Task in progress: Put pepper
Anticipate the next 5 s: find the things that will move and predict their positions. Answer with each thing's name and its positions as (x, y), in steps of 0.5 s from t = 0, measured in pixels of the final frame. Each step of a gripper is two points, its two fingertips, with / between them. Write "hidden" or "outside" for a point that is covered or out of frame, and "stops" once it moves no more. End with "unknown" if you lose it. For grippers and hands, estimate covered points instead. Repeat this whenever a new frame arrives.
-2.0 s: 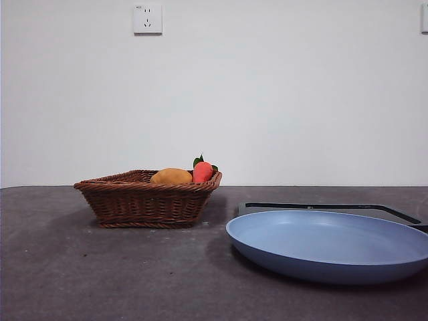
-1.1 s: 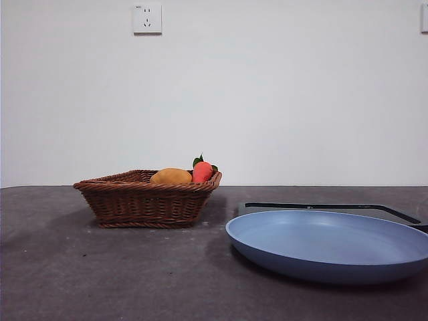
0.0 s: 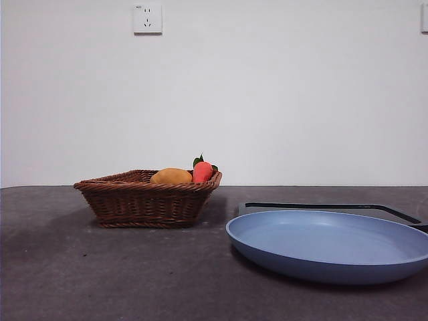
blue plate: (330, 246) (330, 246) (330, 246) (330, 246) (326, 235) (336, 138) (350, 66) (355, 56) (354, 60) (346, 86) (322, 128)
green pepper: hidden hidden hidden hidden hidden hidden hidden hidden hidden (142, 118) (208, 92)
left gripper: outside outside outside outside outside (83, 100)/(122, 81) (131, 149)/(166, 144) (144, 194)/(175, 192) (135, 199)/(168, 198) (133, 145)/(160, 148) (203, 102)/(229, 105)
right gripper: outside outside (398, 162)/(427, 166) (385, 221)/(412, 227) (388, 220)/(400, 225) (406, 127)/(414, 133) (426, 60)/(427, 66) outside outside (417, 91)/(425, 96) (393, 125)/(400, 130)

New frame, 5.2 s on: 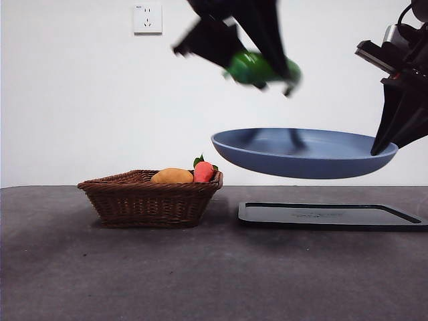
blue plate: (305, 153) (306, 158) (310, 156) (320, 162) (318, 197) (316, 205) stops
green pepper: (263, 70) (290, 146) (295, 144) (309, 153) (311, 193) (309, 200) stops
left gripper: (262, 88)/(291, 89) (278, 152)/(308, 159) (273, 146)/(308, 151) outside outside outside outside outside outside outside outside
right gripper: (373, 154)/(379, 158) (375, 156)/(382, 160) (384, 153)/(390, 161) (388, 159)/(392, 169) (374, 197)/(378, 204) (371, 163)/(383, 170) (370, 135)/(388, 143) outside outside outside outside

